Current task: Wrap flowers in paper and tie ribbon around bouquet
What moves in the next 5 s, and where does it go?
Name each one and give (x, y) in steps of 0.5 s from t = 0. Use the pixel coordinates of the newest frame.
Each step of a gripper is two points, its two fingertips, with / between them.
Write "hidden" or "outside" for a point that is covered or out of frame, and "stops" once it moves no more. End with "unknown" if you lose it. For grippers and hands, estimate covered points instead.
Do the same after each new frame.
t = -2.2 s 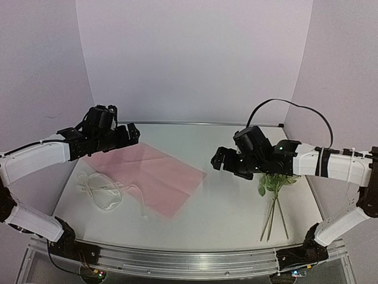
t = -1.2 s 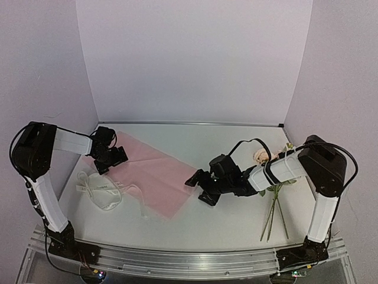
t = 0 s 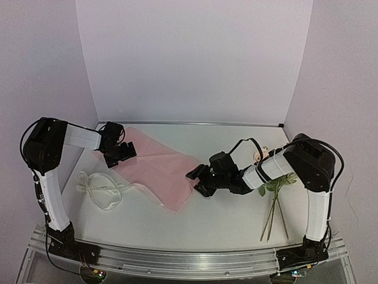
pink wrapping paper: (151, 167) (156, 167) (160, 166) (161, 167) (162, 170) (162, 172) (162, 173) (161, 173) (157, 174) (152, 176) (151, 179)
left gripper: (136, 156)/(114, 166) (142, 157)/(119, 166) (146, 156)/(123, 166) (145, 152)/(124, 164) (140, 147)/(123, 159) (136, 141)/(122, 155) (131, 143)/(122, 153) (126, 153)/(124, 155) (117, 162)/(115, 164) (105, 175)/(104, 177) (106, 183)/(104, 184)
right gripper: (186, 176)/(195, 188) (186, 176)/(196, 187) (186, 175)/(192, 180) (176, 181)/(180, 185) (158, 192)/(165, 197) (140, 203)/(150, 210) (131, 209)/(142, 218) (131, 210)/(142, 219) (141, 194)/(158, 212) (180, 180)/(202, 186) (196, 194)/(213, 207)

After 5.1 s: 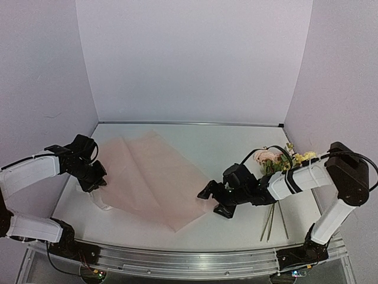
pink wrapping paper: (151, 179) (151, 182) (150, 182) (154, 181) (166, 179) (169, 181) (171, 183) (175, 178) (179, 174) (177, 178) (174, 180)
left gripper: (106, 184)/(105, 185) (107, 186)/(105, 188) (105, 189)/(104, 190) (106, 189)/(104, 190) (113, 186)/(112, 187) (116, 182)/(114, 183) (117, 181)/(115, 182) (122, 185)/(120, 186) (154, 204)/(152, 204) (146, 176)/(133, 182) (119, 163)/(101, 173)
right gripper: (198, 196)/(214, 211) (190, 196)/(202, 218) (200, 189)/(209, 205) (212, 187)/(213, 189) (226, 194)/(227, 197) (228, 208)/(229, 210) (227, 207)/(228, 209) (224, 191)/(226, 193) (217, 157)/(219, 158) (213, 145)/(215, 147) (211, 144)/(213, 146)

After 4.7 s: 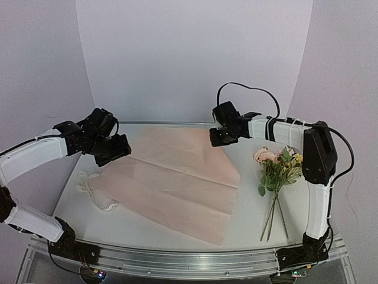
pink wrapping paper: (175, 180) (173, 180) (173, 180) (177, 178) (185, 173) (188, 165) (190, 164) (191, 165) (188, 167) (185, 168) (179, 165)
left gripper: (130, 152)/(110, 161) (110, 172)/(93, 184) (105, 178)/(92, 187) (108, 178)/(106, 179) (126, 187)/(124, 189) (157, 198)/(155, 199) (169, 202)/(167, 204) (170, 204)/(168, 206) (167, 207)/(165, 208) (166, 203)/(162, 206) (170, 189)/(159, 196)
right gripper: (212, 145)/(214, 146) (211, 144)/(212, 145) (209, 143)/(211, 145) (207, 138)/(209, 139) (200, 128)/(201, 129) (187, 118)/(189, 120) (207, 115)/(217, 121) (236, 133)/(255, 144) (245, 173)/(256, 182) (236, 176)/(240, 178) (228, 166)/(236, 168)

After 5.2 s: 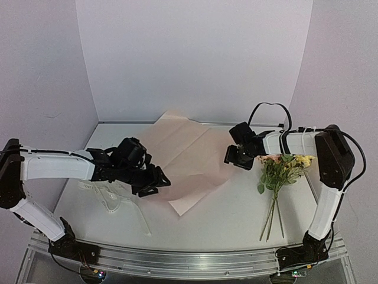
pink wrapping paper: (177, 164) (176, 167) (174, 172) (173, 178) stops
left gripper: (171, 184)/(158, 192) (180, 175)/(168, 182) (181, 183)/(169, 188) (177, 194)/(165, 199) (180, 185)/(168, 190) (179, 173)/(166, 178) (175, 167)/(162, 173) (172, 166)/(160, 172) (171, 168)/(158, 174) stops
right gripper: (225, 162)/(234, 165) (221, 167)/(232, 170) (213, 178)/(223, 180) (226, 177)/(238, 182) (253, 180)/(268, 187) (265, 185)/(279, 192) (265, 187)/(278, 193) (266, 188)/(275, 193) (266, 191)/(271, 195) (265, 194)/(268, 196) (267, 190)/(270, 192)

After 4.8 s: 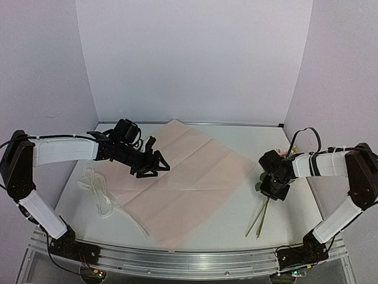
pink wrapping paper: (174, 181) (174, 181) (174, 181) (174, 181) (182, 185) stops
flower bouquet: (277, 182) (283, 164) (265, 130) (239, 121) (209, 118) (194, 126) (190, 133) (186, 137) (181, 143) stops
left gripper: (170, 169)/(158, 175) (169, 172)/(157, 177) (168, 166)/(156, 172) (173, 168)/(161, 173) (183, 175)/(170, 178) (182, 179)/(169, 183) (167, 173)/(154, 177) (150, 177)/(138, 181) stops
right gripper: (265, 194)/(268, 196) (270, 182)/(274, 183) (254, 153)/(257, 155) (230, 141)/(233, 142) (202, 138)/(206, 139) (188, 144)/(192, 145) (184, 150)/(187, 151) (180, 153)/(184, 154) (174, 154)/(182, 157) (171, 157)/(181, 160) (170, 162)/(181, 164)

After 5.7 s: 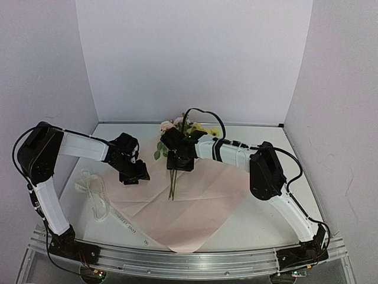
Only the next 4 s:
pink wrapping paper: (181, 188) (181, 188) (181, 188) (181, 188) (181, 188) (181, 186) (179, 182) (178, 178) (178, 173)
left gripper: (150, 179)/(138, 183) (150, 179)/(138, 183) (150, 179)/(138, 183) (150, 178)/(139, 182) (151, 177)/(140, 181) (152, 174)/(140, 178) (151, 166)/(139, 171) (151, 159)/(139, 164) (154, 156)/(141, 161)
right gripper: (168, 169)/(180, 170) (169, 175)/(180, 175) (173, 176)/(184, 176) (190, 181)/(205, 184) (207, 215)/(223, 223) (202, 224)/(214, 232) (191, 211)/(198, 216) (183, 196)/(186, 199) (187, 175)/(189, 177)

